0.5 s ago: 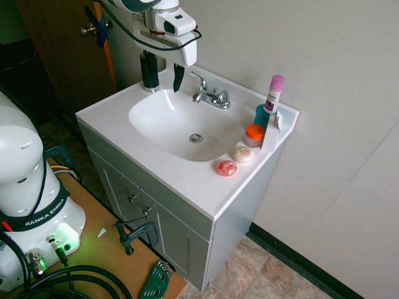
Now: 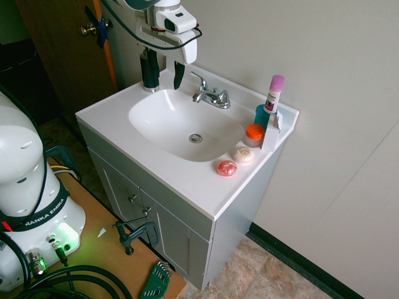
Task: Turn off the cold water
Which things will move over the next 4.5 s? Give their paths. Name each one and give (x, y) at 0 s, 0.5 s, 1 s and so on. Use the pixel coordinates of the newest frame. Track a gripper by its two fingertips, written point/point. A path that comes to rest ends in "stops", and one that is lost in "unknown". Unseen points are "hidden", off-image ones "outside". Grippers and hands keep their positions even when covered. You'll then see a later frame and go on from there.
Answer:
gripper: (176, 88)/(158, 77) (195, 80)/(177, 70) (205, 83)/(189, 73) (205, 87)/(197, 81) (210, 90)/(207, 87) (212, 97)/(212, 97) (222, 99)/(222, 99) (230, 100)/(230, 100) (230, 99)/(230, 99) (206, 103)/(205, 102)

